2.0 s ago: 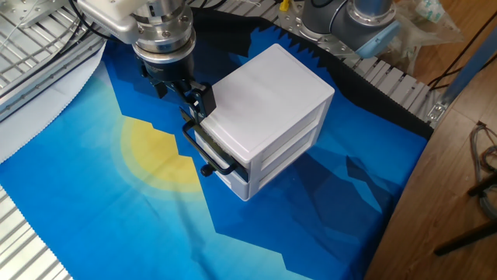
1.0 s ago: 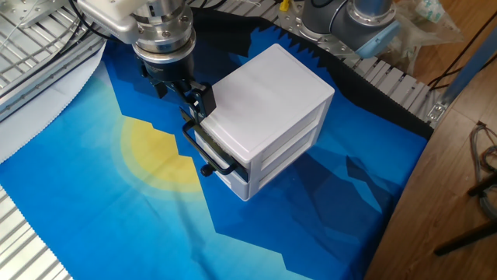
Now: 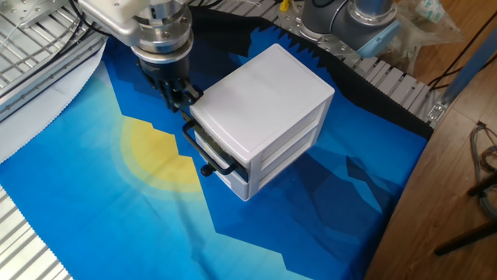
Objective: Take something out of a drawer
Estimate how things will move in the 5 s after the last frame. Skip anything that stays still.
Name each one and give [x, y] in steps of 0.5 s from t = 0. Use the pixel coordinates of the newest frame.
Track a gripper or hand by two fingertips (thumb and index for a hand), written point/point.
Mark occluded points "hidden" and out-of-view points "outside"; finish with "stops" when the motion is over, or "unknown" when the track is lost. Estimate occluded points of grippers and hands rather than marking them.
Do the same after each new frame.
hand on the right: outside outside outside outside outside [326, 278]/[332, 255] [328, 161]/[327, 135] [319, 123]/[315, 96] [315, 116]/[313, 88] stops
gripper: [174, 104]/[174, 104] [175, 101]/[174, 100] [180, 120]/[180, 120] [190, 129]/[190, 130] [203, 128]/[203, 128] stops

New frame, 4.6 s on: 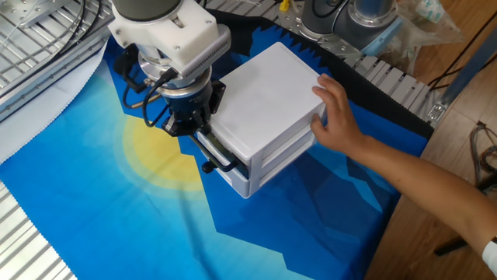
gripper: [207, 127]/[206, 127] [203, 124]/[203, 124] [202, 117]/[202, 117] [199, 119]/[199, 119] [193, 125]/[193, 126] [194, 133]/[194, 133] [201, 135]/[201, 136] [206, 132]/[206, 132] [205, 133]/[204, 133] [201, 136]/[200, 136] [195, 136]/[195, 136]

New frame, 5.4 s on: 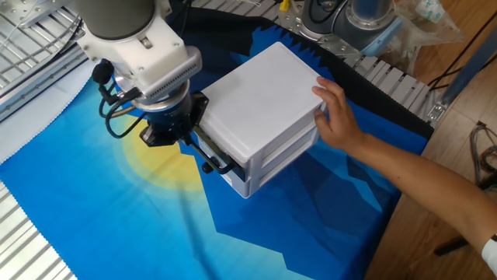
white drawer with black handle: [253, 116] [253, 116] [253, 116] [253, 116] [253, 116] [253, 116] [252, 117] [248, 121] [243, 124] [236, 130] [228, 135]
wooden block: hidden hidden hidden hidden hidden hidden hidden [233, 136] [228, 139] [223, 142] [215, 145]
gripper: [190, 137]/[189, 138] [195, 137]/[195, 138] [196, 138]/[195, 139] [193, 128]/[192, 128] [200, 134]/[199, 134] [205, 136]/[205, 137] [202, 142]/[202, 143] [197, 144]/[196, 144] [190, 150]/[190, 151] [181, 154]/[181, 155] [174, 158]/[173, 158]

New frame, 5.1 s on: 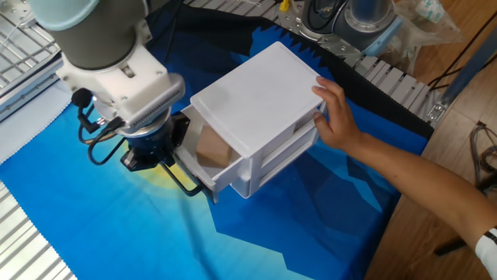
white drawer with black handle: [227, 136] [224, 138] [224, 138] [224, 138] [228, 135] [239, 127] [246, 121] [252, 116] [256, 113] stops
wooden block: [214, 146] [212, 148] [212, 148] [212, 148] [216, 146] [226, 140] [231, 137] hidden hidden hidden hidden
hand on the left: outside outside outside outside outside outside [238, 196]/[203, 183] [253, 186]/[220, 175] [265, 184]/[234, 175] [278, 207]/[257, 197] [291, 229]/[280, 220]
gripper: [171, 159]/[171, 159] [165, 158]/[165, 158] [158, 134]/[157, 134] [154, 140]/[145, 136] [162, 155]/[145, 140] [173, 161]/[157, 144] [173, 157]/[162, 146] [158, 142]/[156, 140] [154, 142]/[153, 141] [165, 134]/[164, 134] [186, 130]/[186, 130]

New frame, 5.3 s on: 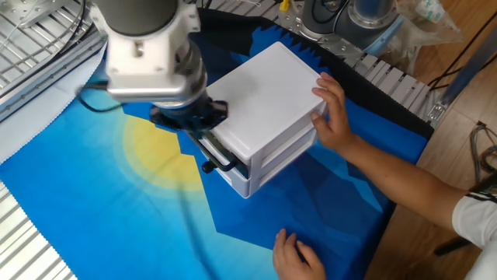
white drawer with black handle: [256, 113] [256, 113] [256, 113] [256, 113] [256, 113] [256, 113] [254, 115] [244, 124] [233, 132] [228, 136] [225, 138]
wooden block: hidden hidden hidden hidden hidden hidden hidden [230, 138] [222, 143] [217, 146] [214, 147]
hand on the left: [299, 243]/[294, 233] [299, 242]/[294, 233] [300, 242]/[295, 233] [300, 242]/[295, 233] [300, 242]/[295, 233] [300, 242]/[295, 233] [301, 242]/[296, 233] [310, 246]/[301, 238] stops
gripper: [202, 130]/[201, 130] [208, 131]/[208, 131] [203, 131]/[203, 131] [204, 131]/[203, 131] [205, 134]/[204, 134] [208, 135]/[207, 135] [203, 143]/[202, 144] [190, 150]/[190, 150] [176, 161]/[176, 161] [168, 168]/[168, 168] [170, 166]/[169, 166]

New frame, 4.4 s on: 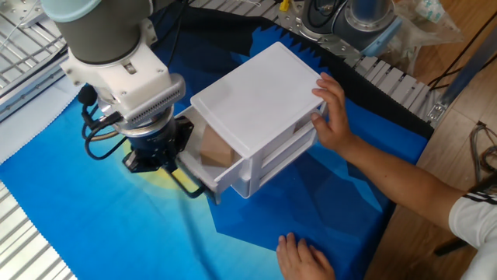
white drawer with black handle: [229, 135] [226, 137] [224, 139] [223, 139] [223, 139] [223, 139] [222, 140] [219, 143] [214, 147] [208, 152] [207, 152]
wooden block: [218, 145] [214, 147] [212, 148] [211, 148] [211, 148] [211, 148] [210, 149] [207, 153] [201, 157] [196, 161] [195, 162]
hand on the left: [311, 247]/[302, 239] [311, 247]/[302, 239] [311, 247]/[302, 239] [311, 247]/[302, 239] [311, 247]/[302, 239] [311, 247]/[302, 239] [302, 253]/[284, 245] [294, 262]/[271, 253] [299, 268]/[283, 259] [303, 273]/[296, 265] [304, 275]/[298, 266]
gripper: [171, 166]/[171, 166] [169, 167]/[168, 168] [166, 164]/[165, 164] [166, 164]/[165, 164] [166, 162]/[166, 162] [167, 165]/[167, 165] [165, 166]/[165, 166] [162, 174]/[162, 174] [153, 179]/[153, 179] [146, 179]/[145, 180] [150, 161]/[135, 168]

